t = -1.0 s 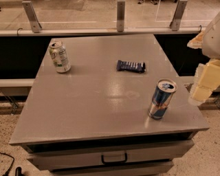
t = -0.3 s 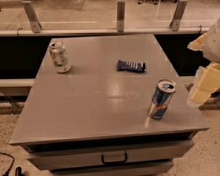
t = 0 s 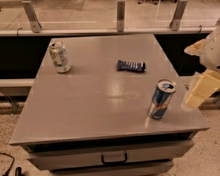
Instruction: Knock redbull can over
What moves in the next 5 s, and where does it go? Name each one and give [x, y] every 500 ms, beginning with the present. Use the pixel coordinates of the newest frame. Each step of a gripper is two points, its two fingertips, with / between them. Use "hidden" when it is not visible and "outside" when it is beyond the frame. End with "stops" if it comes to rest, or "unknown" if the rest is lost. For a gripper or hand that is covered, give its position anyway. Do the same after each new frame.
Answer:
blue and silver Red Bull can: [162, 99] [162, 99] [162, 99] [162, 99] [161, 95] [159, 88] [156, 85] [156, 85] [154, 85] [152, 85] [151, 86]
robot gripper with yellow fingers: [185, 108]/[185, 51] [174, 112]/[180, 56] [166, 113]/[176, 59] [159, 107]/[168, 67] [155, 99]/[162, 69] [152, 90]/[157, 69] [149, 86]/[152, 68] [148, 87]/[148, 68] [145, 87]/[144, 69] [143, 88]/[141, 70] [141, 89]/[139, 71]

